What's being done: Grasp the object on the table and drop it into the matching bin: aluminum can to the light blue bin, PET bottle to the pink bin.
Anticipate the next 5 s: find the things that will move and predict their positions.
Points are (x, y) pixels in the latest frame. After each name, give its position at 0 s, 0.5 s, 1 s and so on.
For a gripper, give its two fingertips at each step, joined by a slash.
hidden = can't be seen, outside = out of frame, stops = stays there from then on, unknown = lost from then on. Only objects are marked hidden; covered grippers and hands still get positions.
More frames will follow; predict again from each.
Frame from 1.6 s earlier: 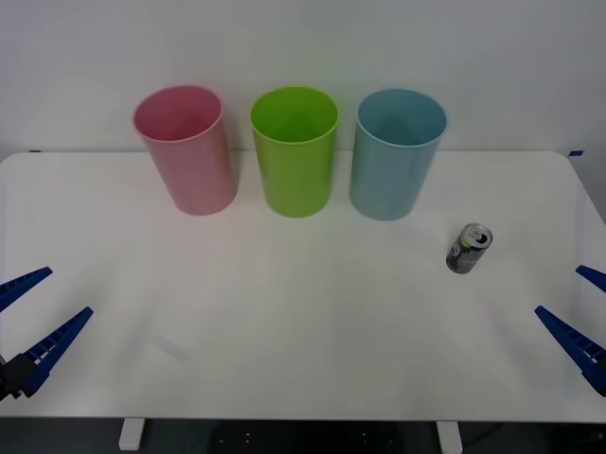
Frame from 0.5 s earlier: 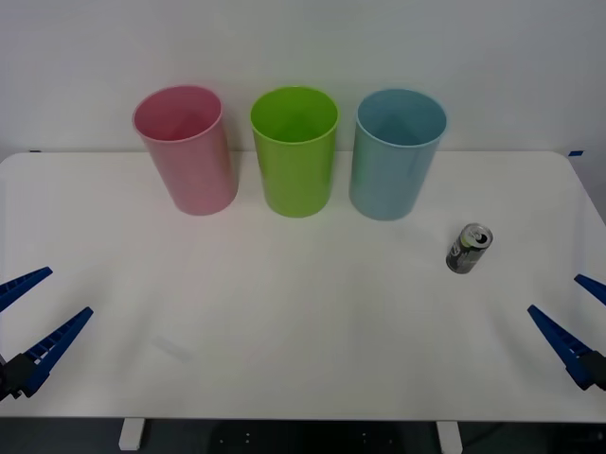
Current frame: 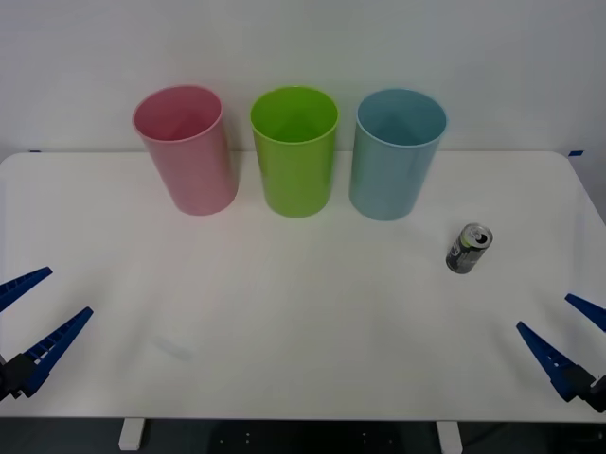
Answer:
black aluminum soda can: (469, 249) (469, 249) (469, 249) (469, 249) (469, 249) (469, 249) (469, 249) (469, 249) (471, 247) (476, 242) (485, 211)
robot's right gripper: (523, 326)/(566, 301) (502, 323)/(552, 302) (479, 307)/(527, 291) (465, 285)/(515, 273) (452, 270)/(500, 260) (444, 253)/(491, 245) (437, 243)/(485, 235) (444, 242)/(477, 237) (461, 240)/(464, 239) (465, 232)/(469, 231) (464, 214)/(468, 213)

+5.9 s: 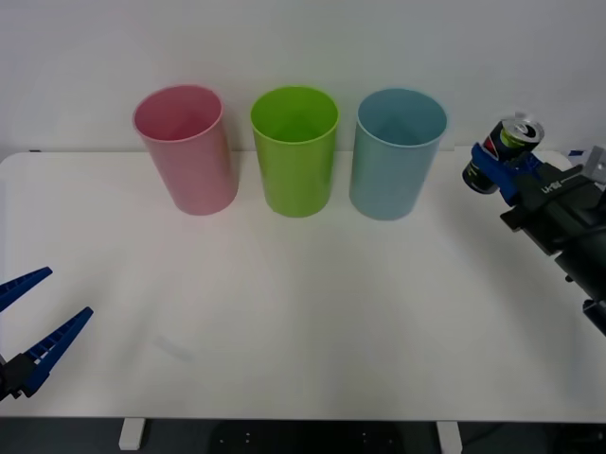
black aluminum soda can: (503, 154) (475, 125) (447, 97) (420, 70) hidden hidden hidden hidden hidden hidden hidden
robot's right gripper: (485, 133)/(489, 132) (467, 97)/(471, 95) (431, 79)/(435, 78) (403, 63)/(406, 62) (401, 60)/(405, 59) (391, 60)/(420, 53) (389, 60)/(434, 49) (408, 83)/(454, 67) (431, 142)/(472, 117) (456, 214)/(498, 175) (475, 275)/(516, 231)

